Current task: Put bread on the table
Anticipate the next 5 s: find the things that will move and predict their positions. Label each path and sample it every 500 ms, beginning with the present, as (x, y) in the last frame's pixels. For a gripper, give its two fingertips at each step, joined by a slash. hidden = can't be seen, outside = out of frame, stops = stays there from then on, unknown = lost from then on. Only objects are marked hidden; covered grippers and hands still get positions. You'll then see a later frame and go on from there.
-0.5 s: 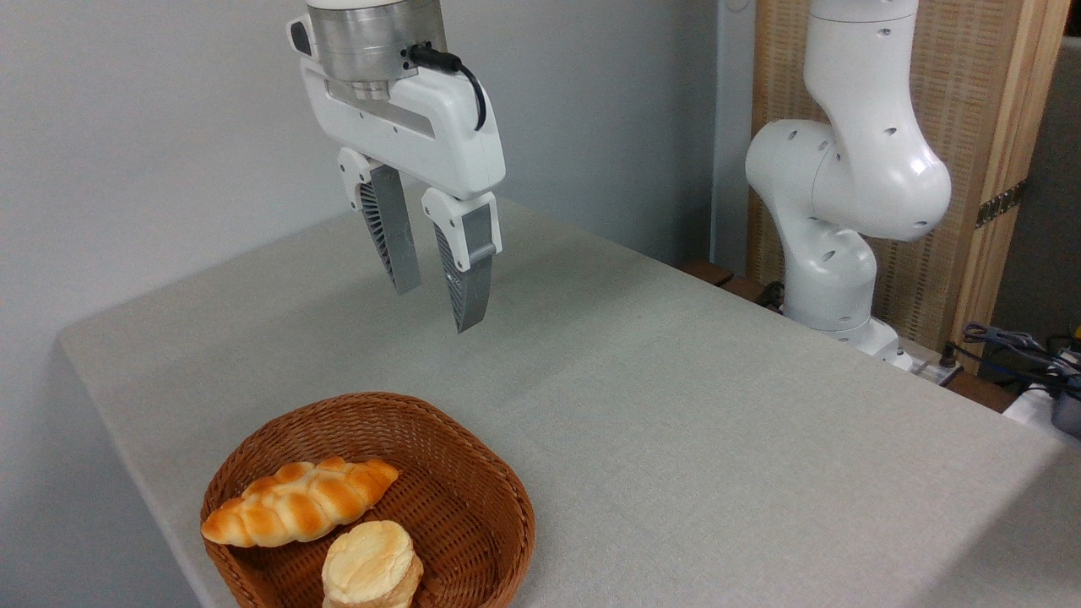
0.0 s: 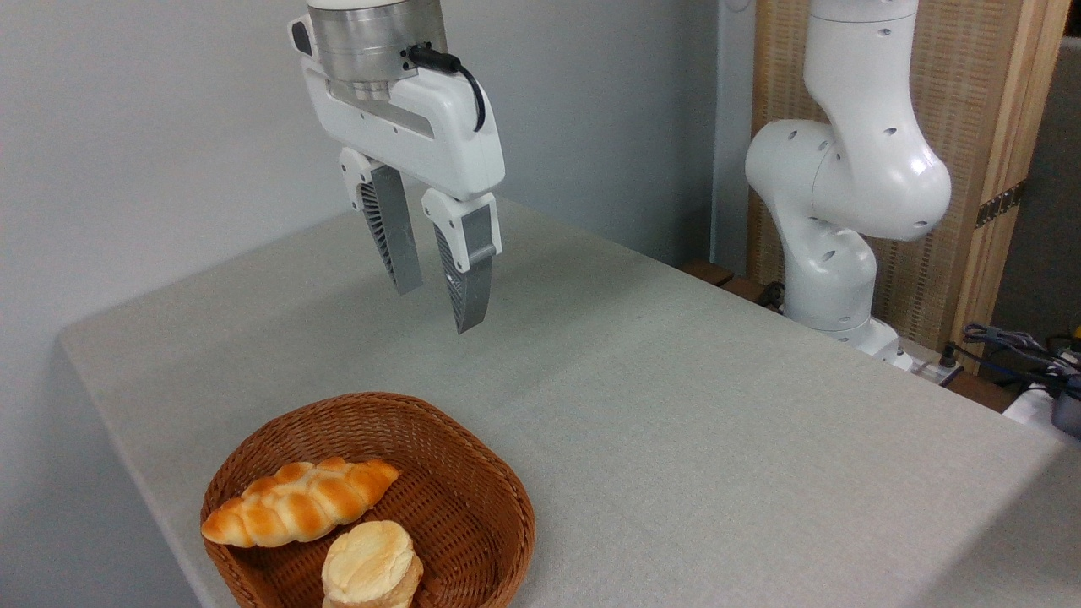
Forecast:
long braided bread roll: (299, 502) (299, 502) (299, 502) (299, 502) (299, 504) (301, 507) (301, 505) (263, 468) (385, 374) (502, 359) (527, 360)
robot gripper: (410, 289)/(470, 328) (346, 350)/(399, 396) (282, 410)/(328, 464) (287, 466)/(323, 515) (293, 496)/(321, 532) (296, 500)/(321, 534) (296, 503)/(313, 520) (258, 454)/(279, 471) (377, 356)/(400, 374) (487, 344)/(513, 361) (507, 341)/(540, 365)

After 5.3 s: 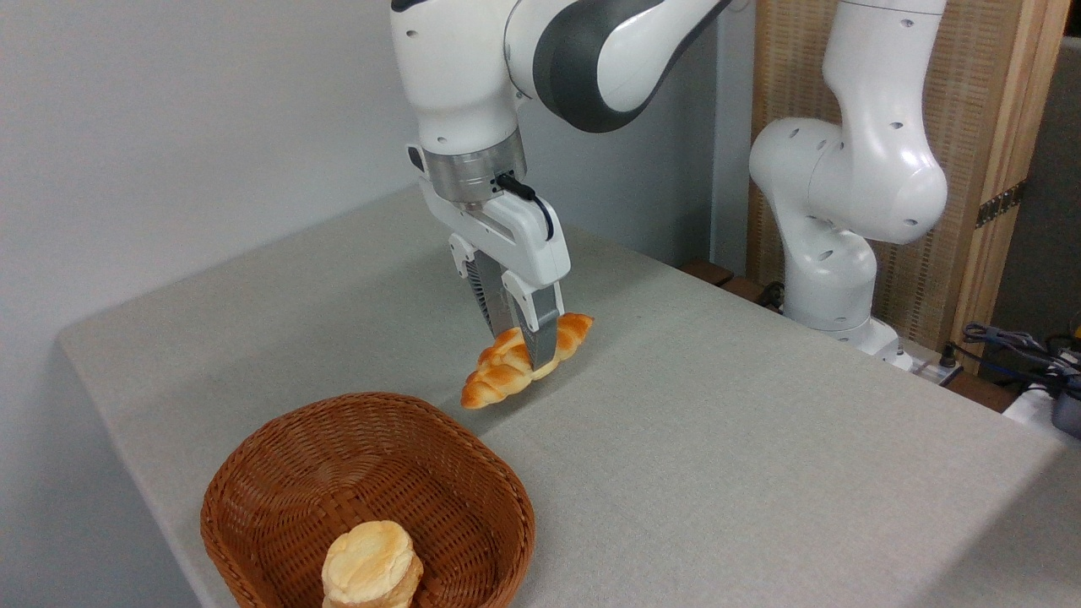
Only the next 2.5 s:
long braided bread roll: (525, 361) (536, 393) (540, 405) stops
robot gripper: (505, 338)/(540, 367) (495, 332)/(539, 367) (448, 307)/(502, 347) (405, 297)/(464, 339) (400, 311)/(460, 352) (405, 314)/(467, 353)

